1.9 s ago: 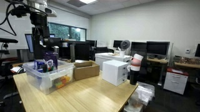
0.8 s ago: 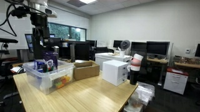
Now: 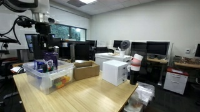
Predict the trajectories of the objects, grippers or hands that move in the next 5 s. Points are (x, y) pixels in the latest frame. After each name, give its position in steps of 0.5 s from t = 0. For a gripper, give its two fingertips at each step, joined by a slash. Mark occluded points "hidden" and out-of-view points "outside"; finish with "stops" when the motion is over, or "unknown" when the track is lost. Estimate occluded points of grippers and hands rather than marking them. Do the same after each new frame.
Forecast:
gripper: (50, 53)/(43, 51) (48, 54)/(42, 52) (47, 58)/(35, 55) (49, 60)/(34, 59) (55, 60)/(41, 61) (59, 61)/(46, 63) (57, 64)/(43, 65) (55, 65)/(41, 66) (53, 66)/(39, 67) (53, 66)/(39, 67) (51, 68)/(41, 68)

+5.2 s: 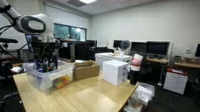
blue Oreo box: (42, 71) (42, 71) (42, 70) (42, 69) (42, 62) (46, 49) (54, 43) (59, 41) (64, 42) (67, 43) (69, 44)
purple snack bag: (51, 63) (51, 64) (51, 64) (52, 63) (52, 63) (55, 62) (53, 62) stops
gripper: (49, 68)/(43, 68) (46, 68)/(46, 68) (47, 68)/(47, 68) (47, 64)/(47, 64) (48, 56)/(47, 56) (52, 42)/(52, 42) (56, 36)/(56, 36) (61, 34)/(60, 34) (64, 35)/(64, 35) (70, 32)/(70, 32) (71, 28)/(70, 28)

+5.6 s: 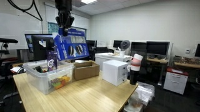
blue Oreo box: (72, 45) (67, 51) (65, 57) (64, 64) (63, 70) (63, 75) (63, 76) (63, 76) (66, 76) (67, 76) (67, 76)
gripper: (65, 36)/(65, 36) (60, 41)/(60, 41) (59, 48)/(58, 48) (58, 56)/(58, 56) (58, 63)/(58, 63) (57, 68)/(57, 68) (58, 69)/(58, 69) (58, 69)/(58, 69) (61, 70)/(60, 70) stops

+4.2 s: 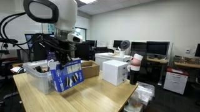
blue Oreo box: (67, 76) (67, 76) (67, 76) (67, 76) (67, 81) (67, 85) stops
gripper: (61, 70)/(61, 69) (62, 69)/(62, 69) (62, 69)/(62, 69) (62, 69)/(62, 69) (62, 71)/(62, 70) (60, 80)/(60, 79) (61, 76)/(60, 75) (64, 69)/(63, 68) (64, 62)/(63, 62) (62, 58)/(57, 57) (60, 58)/(51, 55)

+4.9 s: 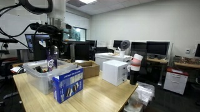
gripper: (61, 58)/(53, 56) (59, 57)/(46, 54) (58, 56)/(43, 54) (54, 56)/(39, 54) (54, 52)/(40, 52) (57, 53)/(47, 54) (60, 56)/(50, 57) (61, 57)/(50, 57) stops

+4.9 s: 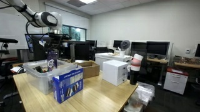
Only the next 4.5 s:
gripper: (60, 57)/(48, 57) (60, 57)/(48, 57) (59, 58)/(50, 58) (56, 58)/(52, 58) (54, 59)/(54, 59) (54, 59)/(54, 59) (56, 55)/(55, 55) (56, 54)/(56, 54) (56, 54)/(53, 54) (55, 52)/(45, 51)

